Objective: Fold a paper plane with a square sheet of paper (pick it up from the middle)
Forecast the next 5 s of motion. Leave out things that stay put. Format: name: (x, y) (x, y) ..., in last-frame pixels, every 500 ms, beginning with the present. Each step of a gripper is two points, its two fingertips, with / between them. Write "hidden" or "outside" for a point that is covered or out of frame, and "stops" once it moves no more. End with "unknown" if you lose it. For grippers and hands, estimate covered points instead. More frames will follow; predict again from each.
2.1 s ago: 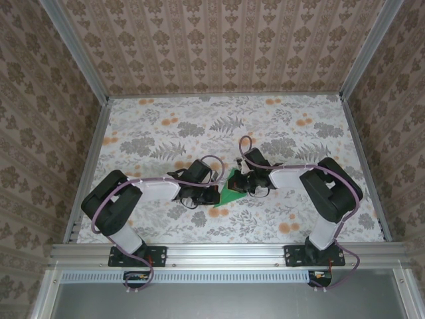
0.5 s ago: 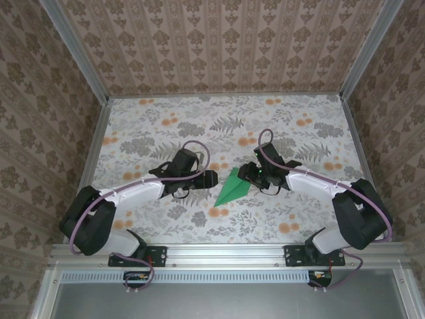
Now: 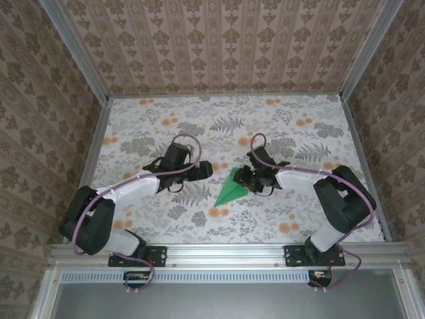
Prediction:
green folded paper: (232, 187) (231, 189) (224, 174) (218, 159) (213, 158) (209, 159) (204, 161) (204, 169) (212, 173) stops
robot's left gripper: (192, 171)/(211, 167) (187, 174)/(205, 167) (196, 177)/(210, 168) (210, 169)/(217, 163) (215, 164)/(217, 161) (215, 165)/(215, 164) (196, 162)/(199, 162) (203, 172)/(212, 174) (209, 168)/(222, 166) (173, 170)/(191, 161) (163, 175)/(182, 165)
robot's right gripper: (234, 180)/(242, 184) (227, 177)/(231, 180) (224, 166)/(224, 167) (216, 152)/(217, 153) (216, 152)/(216, 152) (219, 152)/(223, 157) (243, 157)/(254, 163) (253, 166)/(266, 172) (245, 172)/(257, 176) (197, 187)/(205, 187) (205, 184)/(214, 184)

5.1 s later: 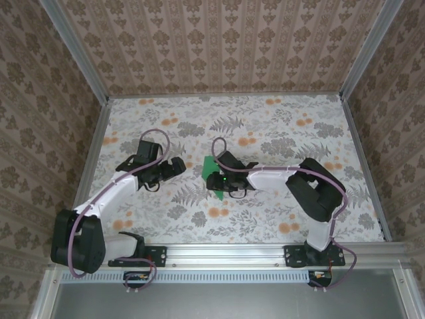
green folded paper: (214, 175) (225, 179) (226, 180) (227, 180) (228, 180) (229, 179) (230, 179) (232, 179) (231, 178) (229, 177) (228, 178)
robot's left gripper: (164, 175)/(183, 165) (168, 178)/(186, 168) (186, 182)/(200, 172) (206, 186)/(216, 178) (215, 185)/(224, 178) (220, 185)/(228, 179) (227, 181)/(228, 180) stops
robot's right gripper: (208, 185)/(216, 186) (225, 191)/(232, 190) (222, 185)/(230, 186) (227, 186)/(234, 187) (231, 185)/(236, 187) (233, 183)/(238, 187) (233, 182)/(239, 187) (230, 187)/(239, 184) (228, 194)/(235, 188) (228, 188)/(233, 184) (227, 188)/(232, 185)

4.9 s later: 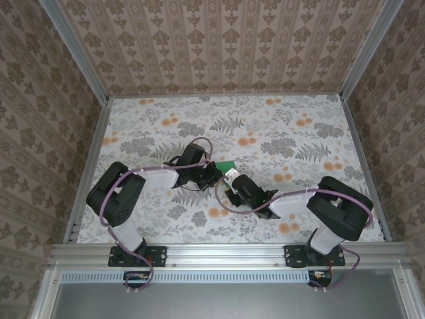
green folded paper: (228, 177) (227, 178) (227, 178) (227, 178) (227, 178) (226, 178) (221, 180) stops
robot's left gripper: (227, 179)/(227, 179) (225, 180)/(225, 180) (224, 180)/(224, 180) (225, 180)/(225, 180) (224, 181)/(224, 181) (224, 180)/(224, 180) (213, 173)/(217, 168) (199, 179)/(205, 172) (206, 179)/(211, 175) (215, 179)/(218, 176) (219, 178)/(221, 176)
robot's right gripper: (227, 189)/(232, 184) (227, 189)/(232, 184) (225, 188)/(230, 182) (220, 188)/(227, 180) (223, 190)/(231, 182) (222, 189)/(227, 184) (221, 188)/(222, 187) (221, 189)/(221, 189) (221, 184)/(221, 184) stops

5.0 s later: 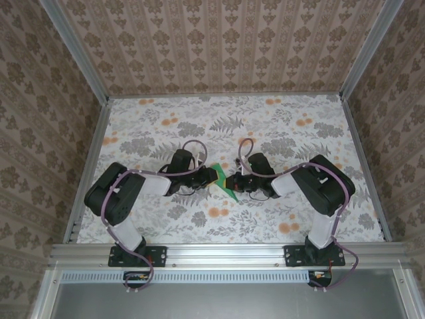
robot's right gripper: (223, 184)/(223, 184) (222, 183)/(223, 184) (223, 186)/(227, 186) (225, 189)/(227, 189) (226, 191)/(227, 191) (226, 191)/(227, 191) (225, 192)/(228, 192) (229, 196)/(230, 196) (229, 193)/(232, 193) (224, 194)/(226, 194) (228, 196)/(230, 196)

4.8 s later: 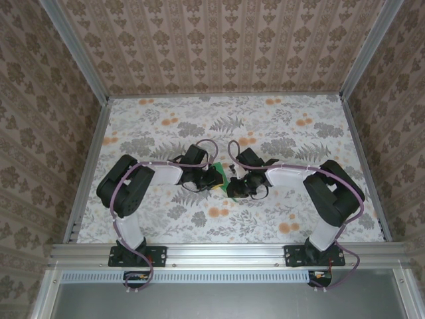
robot's left gripper: (224, 183)/(225, 182) (223, 183)/(225, 182) (224, 184)/(225, 183) (224, 184)/(225, 183) (225, 184)/(227, 182) (228, 185)/(229, 185) (224, 183)/(225, 183) (212, 174)/(213, 173) (201, 164)/(202, 163) (223, 173)/(224, 173) (225, 179)/(226, 179)

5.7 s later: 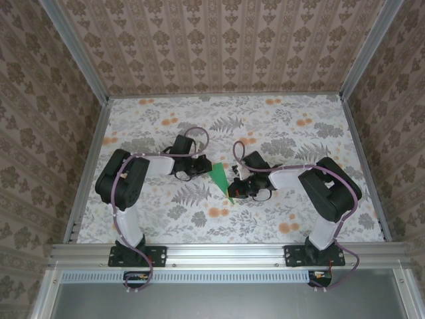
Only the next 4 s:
green folded paper: (220, 179) (220, 179) (221, 180) (222, 180) (222, 180) (227, 178) (234, 175) (232, 181) (231, 183)
robot's left gripper: (212, 167)/(213, 167) (199, 157)/(200, 157) (192, 163)/(200, 160) (208, 181)/(223, 176) (216, 180)/(226, 176) (218, 179)/(218, 179) (229, 172)/(229, 172) (226, 179)/(226, 179) (226, 180)/(226, 180)
robot's right gripper: (228, 198)/(228, 198) (228, 197)/(228, 197) (227, 179)/(236, 179) (245, 177)/(260, 179) (250, 177)/(265, 180) (250, 177)/(265, 180) (244, 175)/(257, 178) (231, 183)/(239, 183) (228, 184)/(237, 184)

